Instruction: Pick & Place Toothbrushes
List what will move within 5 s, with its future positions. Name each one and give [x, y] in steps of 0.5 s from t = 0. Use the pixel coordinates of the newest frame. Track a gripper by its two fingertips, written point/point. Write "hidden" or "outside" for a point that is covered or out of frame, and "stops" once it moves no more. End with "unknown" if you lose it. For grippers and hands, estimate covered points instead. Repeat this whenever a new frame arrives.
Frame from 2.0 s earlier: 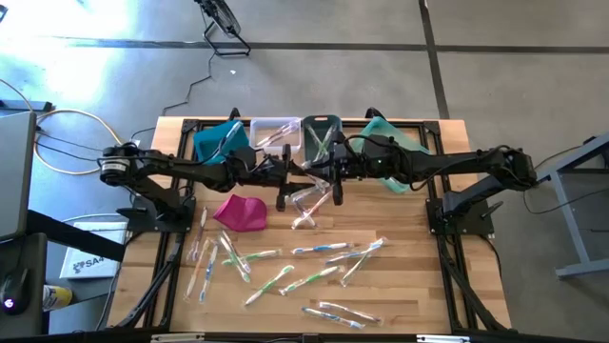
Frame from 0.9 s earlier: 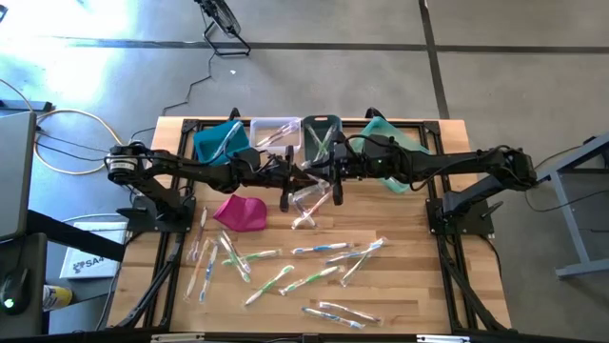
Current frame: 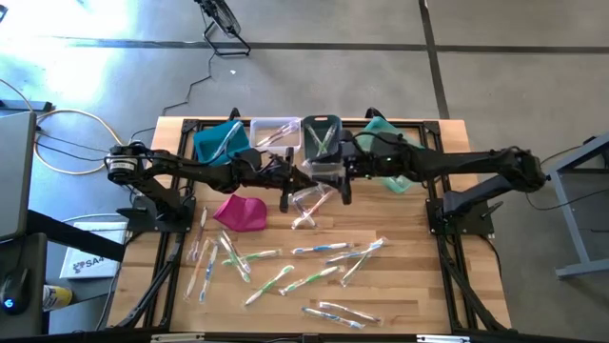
wrapped purple toothbrush: [315, 178] [299, 154] [281, 130] [264, 113] [264, 116] [265, 120] [275, 127] stops
robot's left gripper: [319, 182]/[319, 183] [309, 160]/[309, 161] [282, 134]/[283, 134] [265, 117]/[265, 117] [262, 122]/[263, 123] [264, 126]/[265, 127] [267, 129]/[271, 135] [269, 131]/[274, 136] [275, 135]/[276, 137] [278, 137]/[278, 138] [276, 151]/[276, 153]
robot's right gripper: [313, 176]/[314, 161] [348, 179]/[349, 165] [344, 183]/[345, 173] [334, 185]/[335, 177] stops

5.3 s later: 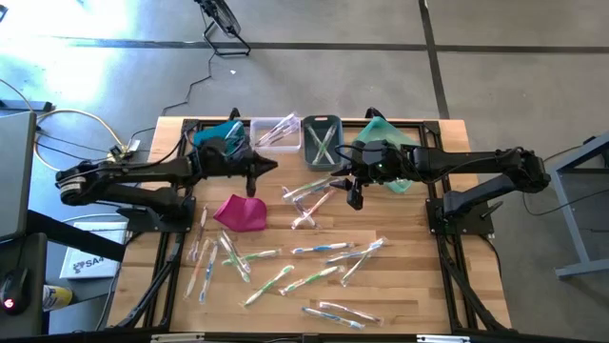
robot's left gripper: [278, 164]/[278, 166] [280, 187]/[280, 189] [280, 186]/[280, 188] [280, 185]/[280, 187] [278, 174]/[278, 176] [268, 173]/[269, 175] stops
robot's right gripper: [331, 184]/[332, 176] [331, 184]/[332, 176] [331, 184]/[332, 176] [319, 188]/[319, 179] [314, 191]/[314, 183] [316, 203]/[314, 195] [317, 211]/[316, 203] [317, 207]/[316, 199] [319, 210]/[318, 203] [320, 207]/[320, 206] [323, 203]/[323, 203]

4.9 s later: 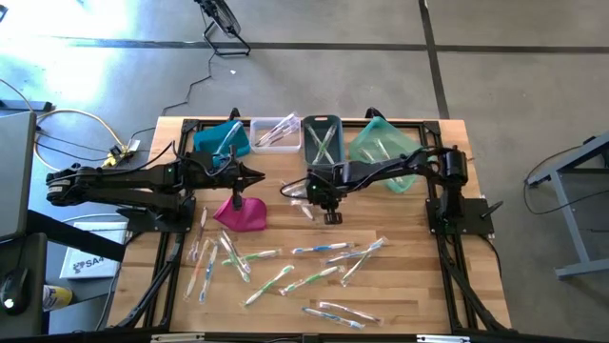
wrapped orange toothbrush: [316, 200] [318, 187] [329, 175] [338, 187] [351, 175] [364, 163] [375, 155] [379, 157] [380, 162] stops
robot's right gripper: [322, 205]/[322, 204] [322, 191]/[322, 191] [336, 181]/[336, 180] [347, 191]/[347, 190] [351, 179]/[351, 178] [357, 163]/[358, 162] [376, 155]/[376, 155] [383, 153]/[383, 152] [391, 157]/[392, 157] stops

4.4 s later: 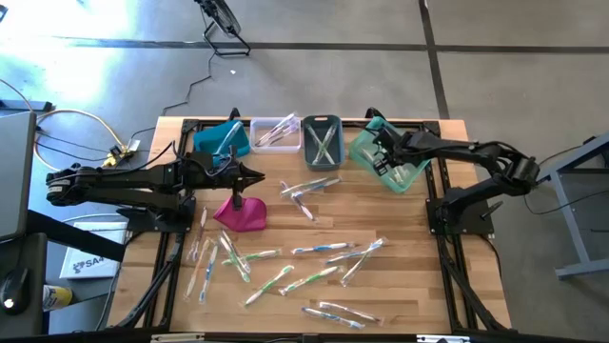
robot's right gripper: [393, 157]/[393, 157] [393, 157]/[394, 157] [390, 159]/[395, 157] [385, 152]/[387, 151] [363, 153]/[363, 153] [353, 152]/[353, 151] [348, 155]/[348, 155] [348, 154]/[348, 153] [346, 157]/[346, 157] [331, 166]/[331, 165] [321, 175]/[321, 175]

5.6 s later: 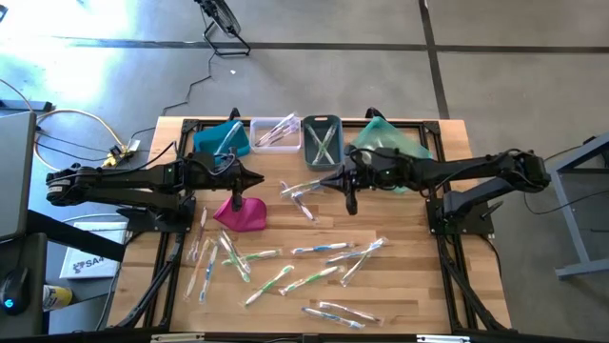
wrapped blue toothbrush: [323, 248] [323, 248] [323, 248] [323, 248] [323, 248] [323, 248] [323, 247] [324, 246] [324, 243] [323, 236] [321, 227]
robot's right gripper: [321, 183]/[321, 182] [317, 175]/[317, 174] [309, 198]/[309, 198] [326, 217]/[326, 217] [331, 231]/[331, 230] [333, 238]/[333, 235] [335, 246]/[336, 237] [336, 248]/[337, 239] [337, 244]/[337, 241] [338, 243]/[338, 242] [335, 235]/[335, 234]

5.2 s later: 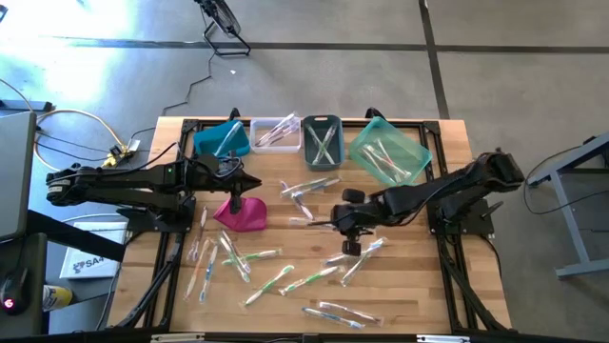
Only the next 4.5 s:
wrapped blue toothbrush: [321, 224] [328, 204] [336, 183] [332, 172] [318, 169] [309, 166] [305, 164] stops
robot's left gripper: [261, 182]/[262, 183] [266, 177]/[266, 179] [287, 174]/[287, 176] [288, 156]/[288, 157] [295, 161]/[294, 163] [300, 153]/[297, 165] [301, 156]/[298, 170] [305, 162]/[301, 176] [306, 162]/[303, 175] [305, 166]/[304, 170]
robot's right gripper: [335, 228]/[335, 227] [350, 199]/[350, 198] [354, 186]/[355, 185] [354, 180]/[354, 179] [332, 174]/[332, 173] [321, 171]/[321, 170] stops

